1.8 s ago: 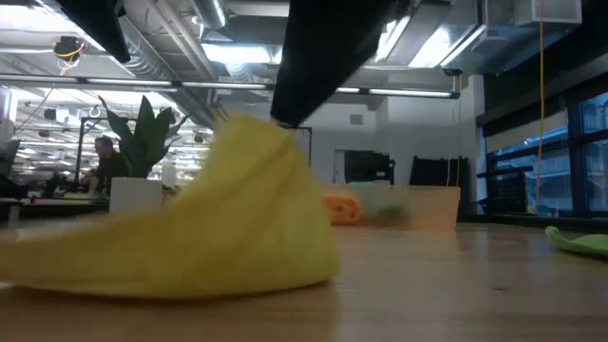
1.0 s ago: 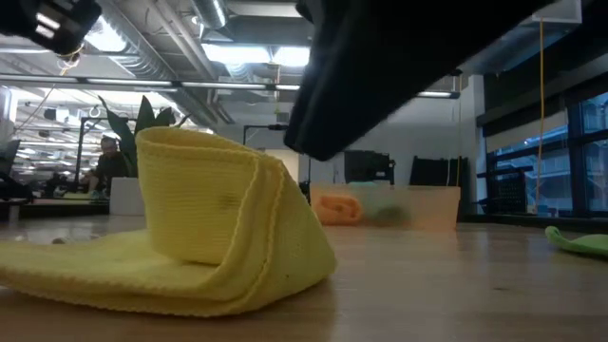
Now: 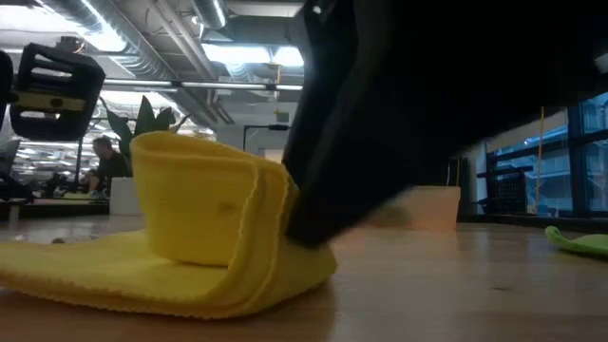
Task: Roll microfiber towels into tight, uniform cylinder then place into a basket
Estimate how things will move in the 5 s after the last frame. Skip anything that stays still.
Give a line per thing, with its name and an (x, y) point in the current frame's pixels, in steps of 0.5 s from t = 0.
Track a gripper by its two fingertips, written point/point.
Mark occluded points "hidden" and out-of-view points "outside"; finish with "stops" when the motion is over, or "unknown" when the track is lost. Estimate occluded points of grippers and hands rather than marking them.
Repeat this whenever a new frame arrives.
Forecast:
yellow microfiber towel: (191, 241) (184, 244) (168, 261) (158, 274) (166, 265) (190, 222) (206, 195) (222, 193) (243, 196) (249, 199) (244, 205)
robot's left gripper: outside outside outside outside outside (68, 157)/(68, 157) (110, 142)/(110, 142) (136, 160)/(136, 160) (165, 180)/(165, 180) (186, 183)/(186, 183) (175, 158)/(174, 159)
robot's right gripper: (300, 240)/(281, 212) (286, 240)/(271, 212) (271, 267)/(254, 232) (270, 314)/(263, 294) (262, 292)/(261, 290) (235, 202)/(236, 202) (256, 187)/(257, 187) (275, 149)/(276, 149) (298, 170)/(299, 170) (310, 182)/(311, 181) (301, 194)/(302, 194)

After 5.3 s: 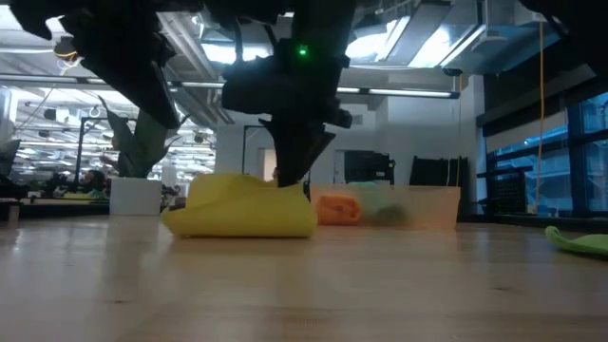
yellow microfiber towel: (241, 208) (236, 207) (228, 208) (232, 207) (232, 208) (238, 209) (233, 215) (204, 220) (171, 231) (157, 243) (157, 247)
robot's left gripper: (171, 123)/(171, 123) (160, 122)/(159, 123) (153, 130)/(153, 131) (106, 143)/(106, 143) (30, 180)/(29, 180) outside outside (24, 148)/(23, 148) (65, 163)/(64, 163) (149, 206)/(149, 207) (149, 239)/(149, 240)
robot's right gripper: (287, 195)/(288, 195) (278, 196)/(279, 196) (272, 203)/(272, 203) (264, 193)/(264, 193) (263, 193)/(264, 192) (271, 202)/(272, 202) (271, 224)/(272, 224) (259, 236)/(260, 236) (272, 250)/(273, 251) (291, 262)/(291, 263) (288, 261)/(290, 264)

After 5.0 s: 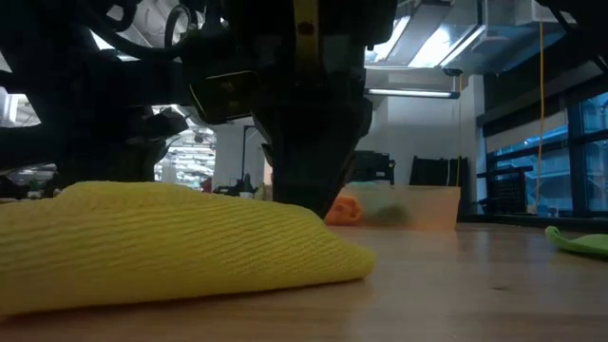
yellow microfiber towel: (157, 247) (152, 244) (239, 277) (272, 283) (275, 283) (275, 283) (275, 283) (275, 283) (267, 279) (265, 272) (259, 261)
robot's left gripper: (149, 239)/(149, 240) (146, 241)/(145, 242) (140, 245)/(139, 246) (145, 218)/(144, 218) (82, 223)/(80, 223) outside (12, 225)/(9, 225) outside outside outside outside
robot's right gripper: (288, 261)/(290, 264) (250, 204)/(262, 222) (315, 164)/(317, 174) (341, 153)/(345, 156) (297, 138)/(304, 141) (284, 147)/(294, 145) (265, 121)/(272, 134) (173, 208)/(189, 209) (185, 255)/(202, 245) (215, 242)/(228, 232) (223, 235)/(224, 234)

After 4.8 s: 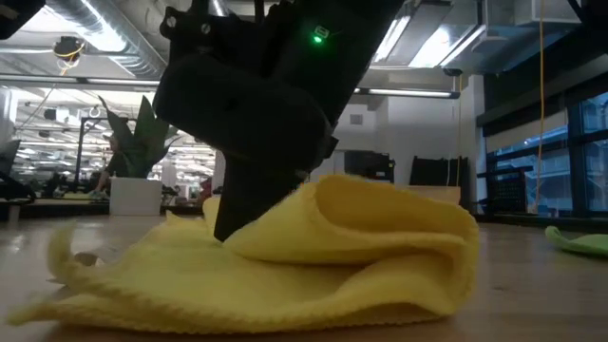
yellow microfiber towel: (271, 264) (242, 256) (261, 236) (283, 247) (299, 249) (278, 247) (238, 248) (201, 249) (182, 239) (181, 241) (185, 246)
robot's right gripper: (222, 240)/(227, 236) (212, 209)/(213, 208) (283, 149)/(283, 149) (330, 185)/(331, 184) (338, 201)/(338, 200) (239, 173)/(240, 173) (206, 169)/(208, 169) (172, 176)/(174, 176) (189, 169)/(191, 169) (196, 182)/(198, 182) (178, 179)/(202, 181)

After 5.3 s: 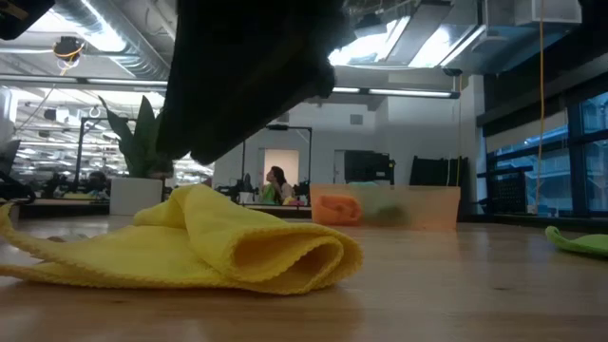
yellow microfiber towel: (185, 246) (184, 246) (184, 242) (158, 226) (137, 213) (136, 212) (105, 207) (90, 204) (81, 216) stops
robot's left gripper: outside outside outside outside outside outside (6, 274)/(3, 275) (11, 274)/(8, 276) outside outside outside
robot's right gripper: (167, 153)/(197, 159) (239, 268)/(243, 237) (242, 256)/(244, 233) (184, 157)/(185, 157) (133, 116)/(134, 116) (129, 114)/(130, 114) (71, 89)/(72, 90) (9, 63)/(10, 64) outside outside outside

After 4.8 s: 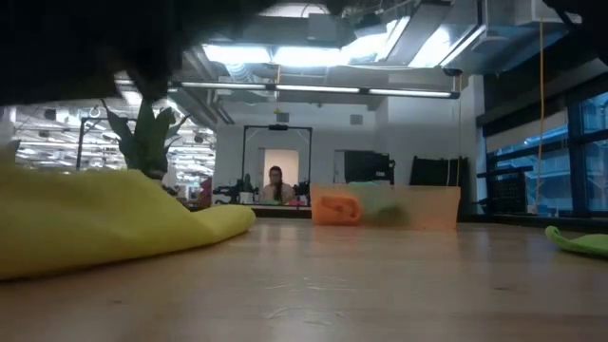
yellow microfiber towel: (81, 220) (81, 218) (81, 216) (77, 208) (73, 201) (78, 211) (83, 221) (85, 226) stops
robot's left gripper: outside (5, 112)/(2, 112) outside outside outside outside outside outside outside outside outside

